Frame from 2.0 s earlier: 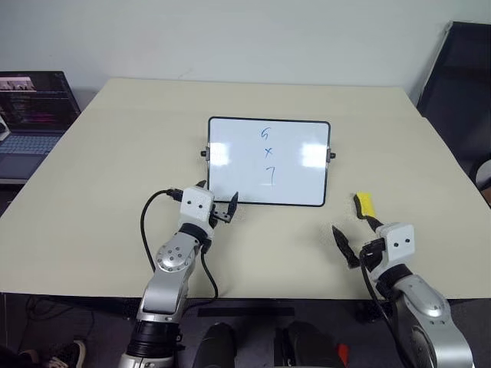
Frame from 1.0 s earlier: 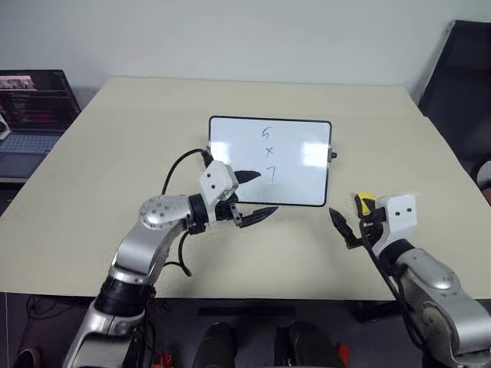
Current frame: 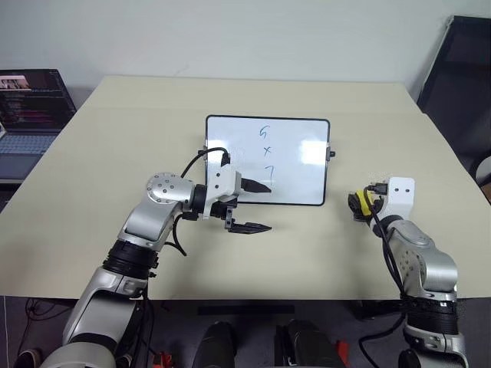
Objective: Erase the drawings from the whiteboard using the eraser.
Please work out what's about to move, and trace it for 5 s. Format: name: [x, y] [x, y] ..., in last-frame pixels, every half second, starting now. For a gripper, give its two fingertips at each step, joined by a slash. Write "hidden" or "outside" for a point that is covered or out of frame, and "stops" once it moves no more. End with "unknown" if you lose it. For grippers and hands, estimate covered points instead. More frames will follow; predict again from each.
yellow eraser: [365, 204] [370, 203] [368, 197] [325, 169] [278, 133] [265, 133] [270, 127] [267, 130] [261, 143] [278, 137] [303, 184]
left gripper: [272, 191]/[272, 228] [270, 190]/[272, 226] [252, 173]/[265, 204] [234, 165]/[255, 189] [217, 159]/[244, 179] [218, 159]/[245, 178] [219, 160]/[245, 180] [219, 159]/[245, 179] [218, 162]/[245, 181] [211, 166]/[236, 187] [200, 171]/[225, 191]
right gripper: [349, 194]/[379, 193] [358, 194]/[377, 195] [357, 191]/[376, 190] [313, 166]/[330, 162] [265, 134]/[281, 125] [254, 135]/[268, 126] [259, 130]/[273, 120] [256, 133]/[270, 123] [251, 146]/[264, 136] [263, 138]/[280, 130] [286, 183]/[304, 175]

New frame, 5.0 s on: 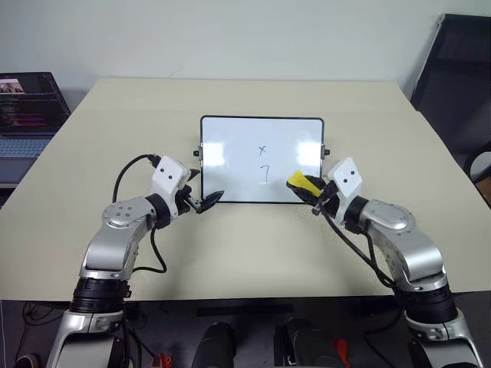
yellow eraser: [303, 184] [278, 169] [269, 163] [272, 143] [268, 159] [258, 145] [275, 164] [293, 183] [301, 206] [282, 178] [272, 164]
left gripper: [200, 171]/[225, 191] [206, 164]/[230, 184] [212, 163]/[236, 185] [217, 166]/[239, 189] [221, 167]/[243, 189] [223, 169]/[245, 192] [218, 174]/[240, 196] [212, 178]/[234, 200] [206, 184]/[229, 205] [213, 182]/[234, 205] [221, 184]/[241, 207]
right gripper: [286, 183]/[304, 175] [263, 170]/[279, 160] [257, 166]/[271, 155] [262, 146]/[275, 136] [258, 163]/[270, 152] [248, 148]/[261, 138] [263, 165]/[278, 156] [278, 183]/[295, 175] [284, 206]/[302, 199] [268, 180]/[284, 171] [261, 167]/[275, 157]

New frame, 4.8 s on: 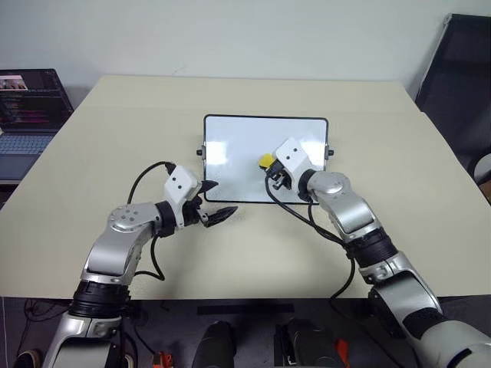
yellow eraser: [272, 164] [274, 164] [274, 173] [263, 173] [281, 174] [274, 185] [279, 190] [297, 176] [355, 191] [366, 201] [362, 201]
left gripper: [219, 183]/[239, 207] [225, 184]/[244, 208] [228, 185]/[248, 209] [229, 184]/[249, 209] [231, 186]/[250, 211] [232, 190]/[250, 215] [232, 194]/[250, 219] [237, 191]/[255, 218] [273, 196]/[283, 227] [302, 192]/[308, 226] [309, 191]/[314, 225]
right gripper: [259, 166]/[274, 157] [263, 167]/[277, 157] [264, 178]/[277, 166] [253, 178]/[265, 166] [271, 179]/[283, 166] [265, 190]/[276, 177] [270, 196]/[281, 182] [286, 180]/[299, 168] [344, 187]/[361, 183] [354, 194]/[373, 193] [347, 191]/[374, 191]

